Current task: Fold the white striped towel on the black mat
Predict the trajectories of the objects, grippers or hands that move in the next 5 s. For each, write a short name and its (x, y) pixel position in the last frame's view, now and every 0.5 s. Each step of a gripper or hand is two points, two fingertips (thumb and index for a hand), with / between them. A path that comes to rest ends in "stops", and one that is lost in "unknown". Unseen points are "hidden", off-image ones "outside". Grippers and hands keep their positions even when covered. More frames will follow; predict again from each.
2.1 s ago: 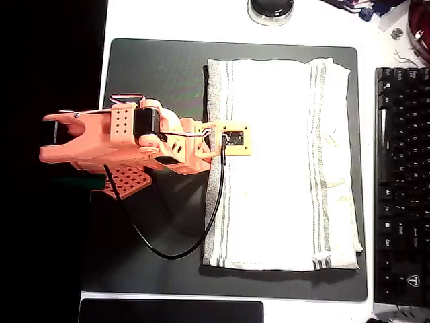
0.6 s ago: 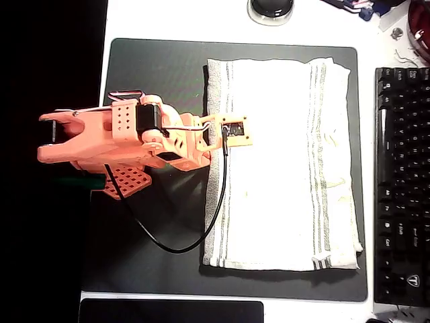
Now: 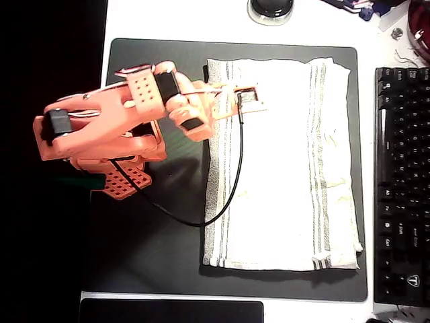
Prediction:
white striped towel: (280, 166) (280, 166) (280, 166) (280, 166) (280, 166) (280, 166) (280, 166) (281, 166) (282, 165) (283, 169) (283, 177)
orange robot gripper: (215, 129)/(214, 124) (232, 101)/(229, 94) (248, 72)/(244, 63) (263, 67)/(257, 53) (266, 74)/(260, 56) (264, 77)/(258, 59) (261, 81)/(256, 62) (261, 79)/(257, 66) (267, 73)/(264, 65) (272, 84)/(270, 78) (271, 113)/(270, 107)
human hand: outside outside (39, 271)/(67, 237) (48, 262)/(78, 230) (54, 257)/(83, 227) (53, 259)/(81, 230) (53, 261)/(79, 233) (52, 258)/(79, 230) (45, 268)/(73, 236) outside outside

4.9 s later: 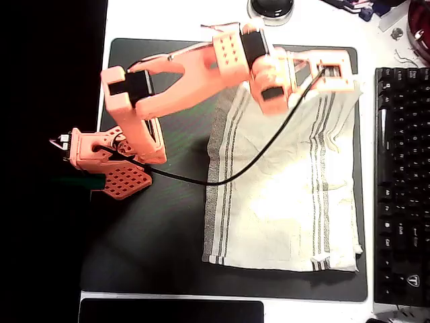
white striped towel: (284, 174) (281, 190) (278, 207) (276, 220) stops
orange robot gripper: (274, 102)/(273, 97) (257, 155)/(258, 147) (240, 209)/(244, 197) (227, 245)/(232, 231) (230, 216)/(236, 201) (235, 170)/(237, 155) (236, 152)/(236, 143) (237, 169)/(238, 163) (236, 172)/(237, 166) (233, 167)/(234, 162) (220, 159)/(219, 154)

